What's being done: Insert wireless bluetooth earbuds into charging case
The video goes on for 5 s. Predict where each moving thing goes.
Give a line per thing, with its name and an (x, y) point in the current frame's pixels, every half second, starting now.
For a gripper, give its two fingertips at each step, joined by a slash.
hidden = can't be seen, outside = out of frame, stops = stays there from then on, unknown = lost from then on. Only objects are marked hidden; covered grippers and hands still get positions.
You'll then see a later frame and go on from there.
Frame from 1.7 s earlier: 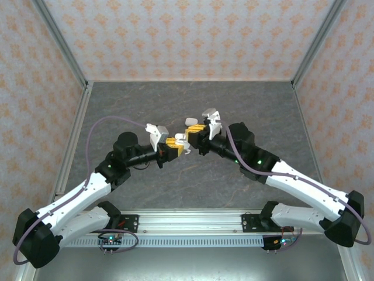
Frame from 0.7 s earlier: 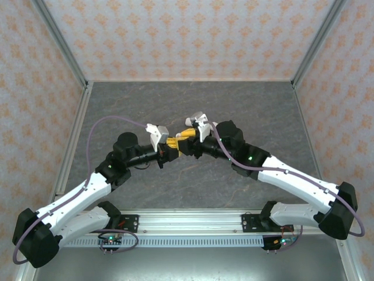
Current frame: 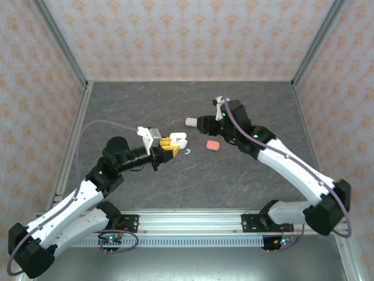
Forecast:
white wireless earbud: (188, 152) (188, 152) (188, 152) hidden hidden hidden hidden hidden hidden (189, 131) (185, 134)
robot's right gripper: (197, 122)/(208, 118) (184, 144)/(194, 142) (180, 150)/(190, 147) (186, 154)/(193, 151) (185, 152)/(193, 149) (185, 152)/(192, 149) (187, 152)/(191, 150) (191, 140)/(195, 138) (200, 125)/(204, 122) (188, 127)/(192, 123) (185, 130)/(188, 127)

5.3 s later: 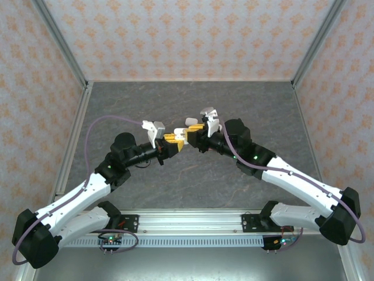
white earbud charging case: (182, 136) (182, 136) (182, 136) (181, 135) (181, 134) (181, 134) (182, 135) (183, 136) (187, 135) (191, 135) (191, 139)
robot's left gripper: (182, 139)/(183, 141) (182, 138)/(183, 141) (182, 138)/(183, 141) (181, 138)/(183, 140) (182, 137)/(183, 140) (181, 137)/(183, 140) (182, 139)/(183, 142) (183, 139)/(184, 142) (185, 139)/(187, 142) (190, 134)/(192, 135) (193, 139)/(195, 140)
robot's right gripper: (184, 133)/(187, 129) (184, 135)/(187, 131) (182, 137)/(186, 132) (181, 136)/(186, 131) (181, 134)/(187, 127) (186, 132)/(199, 119) (179, 140)/(188, 128) (180, 139)/(186, 127) (189, 135)/(200, 122) (201, 133)/(221, 126) (203, 136)/(223, 130)

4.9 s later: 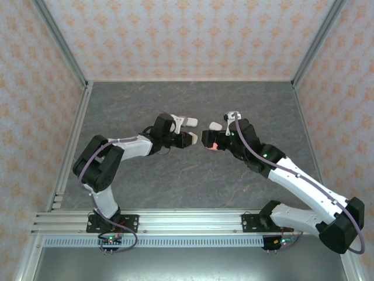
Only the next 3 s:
robot's left gripper: (192, 138)/(195, 139) (191, 142)/(195, 143) (182, 139)/(190, 140) (150, 123)/(166, 127) (119, 128)/(139, 128) (112, 133)/(132, 133) (111, 134)/(132, 133)
robot's right gripper: (203, 135)/(223, 129) (203, 138)/(223, 132) (209, 133)/(231, 127) (241, 126)/(264, 125) (253, 134)/(274, 135) (249, 132)/(270, 131) (252, 128)/(272, 129)

